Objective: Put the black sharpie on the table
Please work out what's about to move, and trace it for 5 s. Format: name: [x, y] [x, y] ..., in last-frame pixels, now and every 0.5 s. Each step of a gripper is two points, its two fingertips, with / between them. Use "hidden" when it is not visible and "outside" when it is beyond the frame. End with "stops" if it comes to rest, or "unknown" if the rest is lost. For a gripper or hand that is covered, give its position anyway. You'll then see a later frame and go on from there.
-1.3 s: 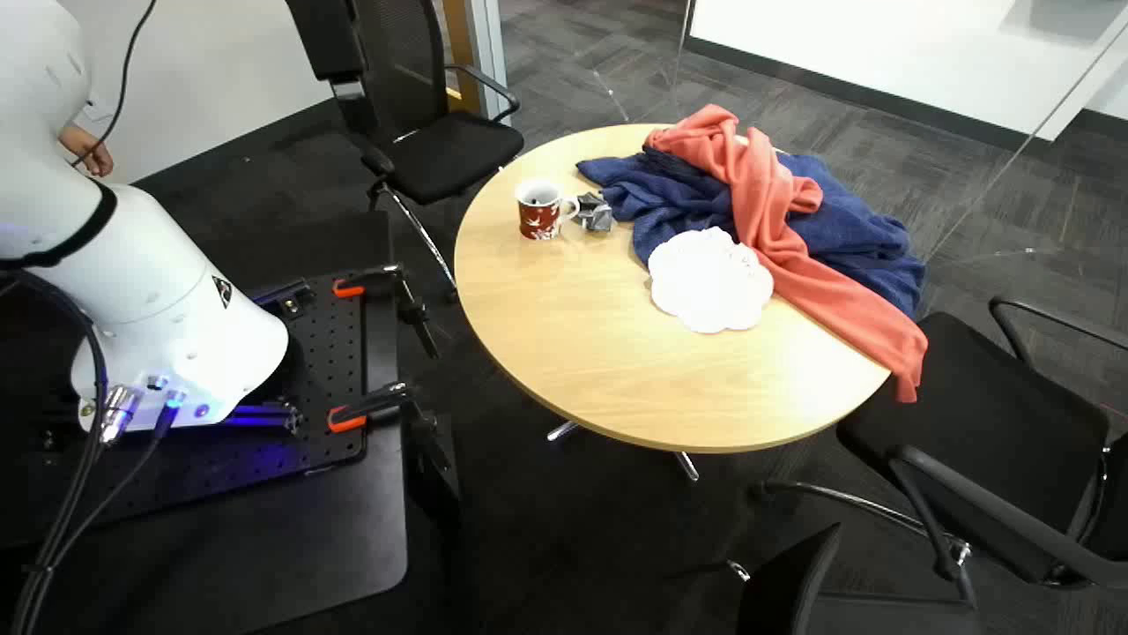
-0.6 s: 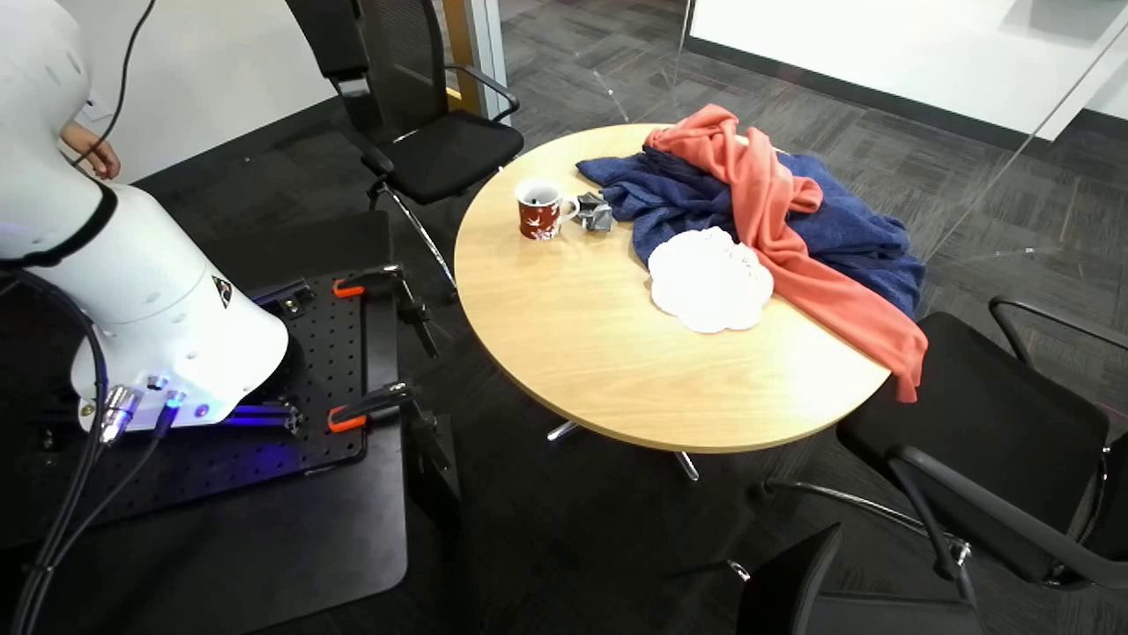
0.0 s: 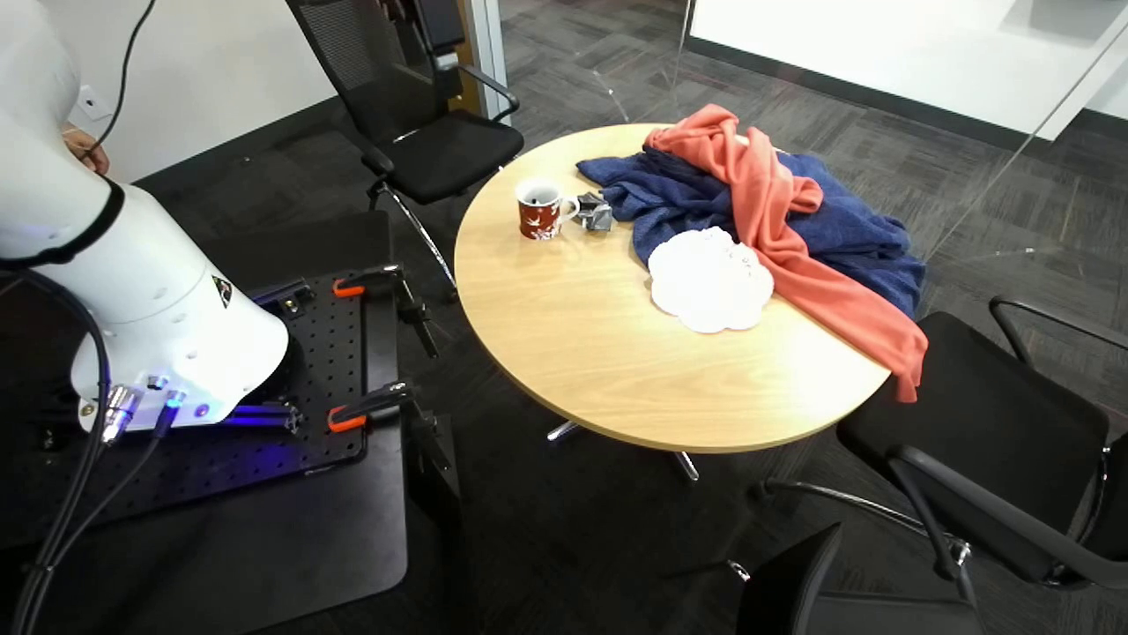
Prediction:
gripper: [452, 95]/[419, 64] [502, 107]/[461, 83] [531, 115]/[487, 94] [533, 115]/[489, 94] [519, 116]/[474, 100] [531, 131]/[485, 122] [542, 143]/[497, 136] [542, 145]/[497, 138] [538, 153]/[493, 149] [541, 162]/[497, 159] [541, 179]/[507, 177]

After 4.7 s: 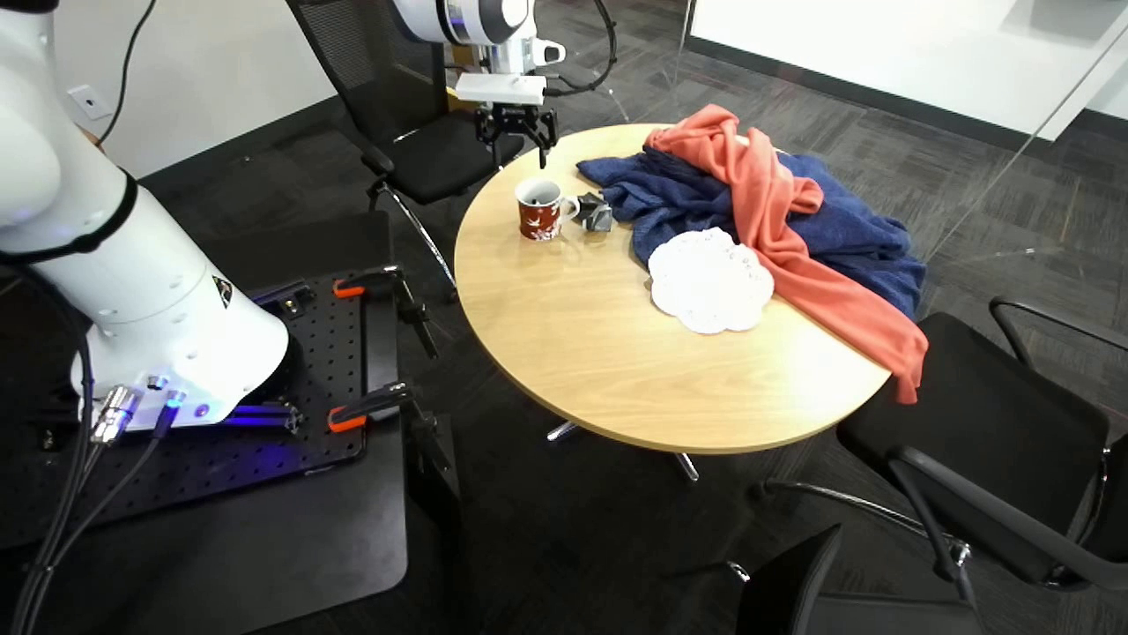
black sharpie marker: [541, 213] [541, 213] [541, 213] [541, 213] [541, 213] [543, 196] [548, 179] [575, 162] [590, 180] [596, 227] [591, 255]
gripper: [543, 166]/[501, 163] [542, 184]/[510, 182] [544, 187]/[518, 186] [545, 194]/[525, 193] [547, 201]/[532, 200] [543, 201]/[537, 201] [548, 172]/[543, 173] [571, 135]/[566, 136] [587, 175]/[583, 176] [590, 224]/[586, 223] [586, 252]/[582, 250]

